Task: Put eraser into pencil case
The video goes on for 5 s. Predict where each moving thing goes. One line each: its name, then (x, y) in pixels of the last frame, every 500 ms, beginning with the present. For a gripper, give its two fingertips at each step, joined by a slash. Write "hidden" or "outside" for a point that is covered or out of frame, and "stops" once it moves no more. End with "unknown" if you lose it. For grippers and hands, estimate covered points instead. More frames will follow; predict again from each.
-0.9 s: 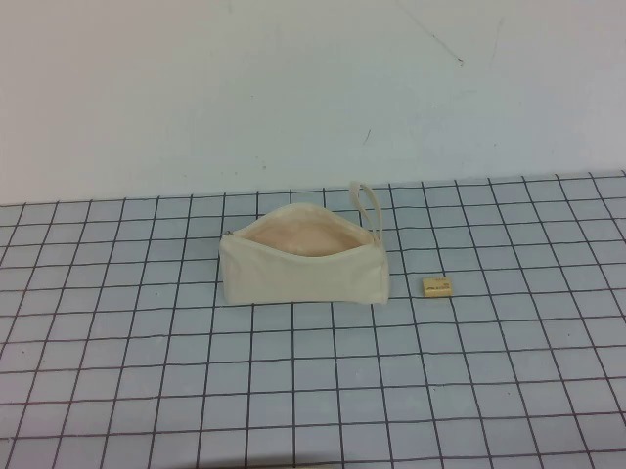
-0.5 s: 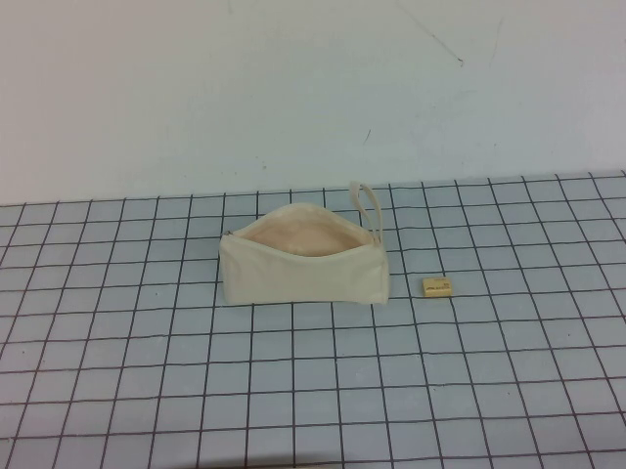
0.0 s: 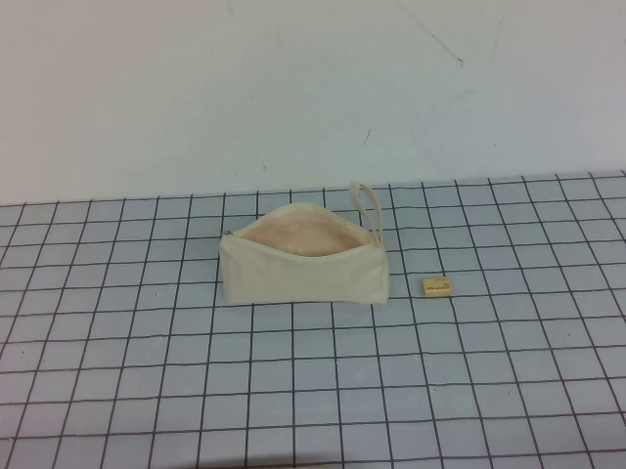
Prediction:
small yellow eraser: (437, 286) (437, 286) (437, 286) (437, 286) (437, 286) (437, 286) (437, 286) (437, 286) (437, 286) (440, 286) (407, 145)
robot's right gripper: outside outside outside outside outside outside (599, 312)/(602, 309) (458, 291)/(466, 256) (434, 281)/(443, 249) (434, 286)/(438, 272) (432, 136)/(440, 121)

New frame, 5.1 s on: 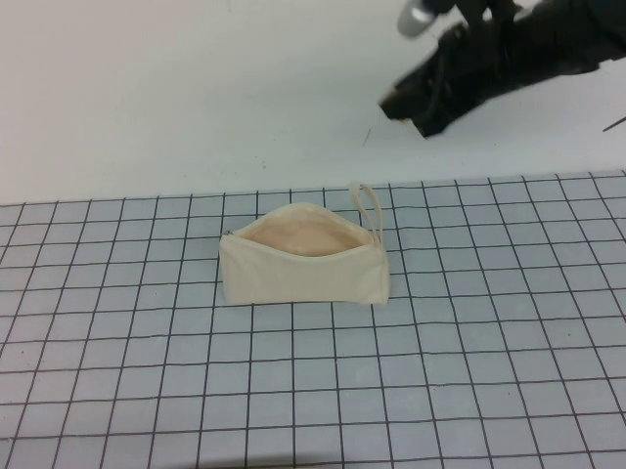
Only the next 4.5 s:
small yellow eraser: (399, 109) (301, 199) hidden hidden hidden hidden hidden hidden hidden hidden
robot's right gripper: (399, 97)/(409, 84) (293, 161)/(304, 141) (389, 105)/(395, 90) outside outside outside outside outside outside outside

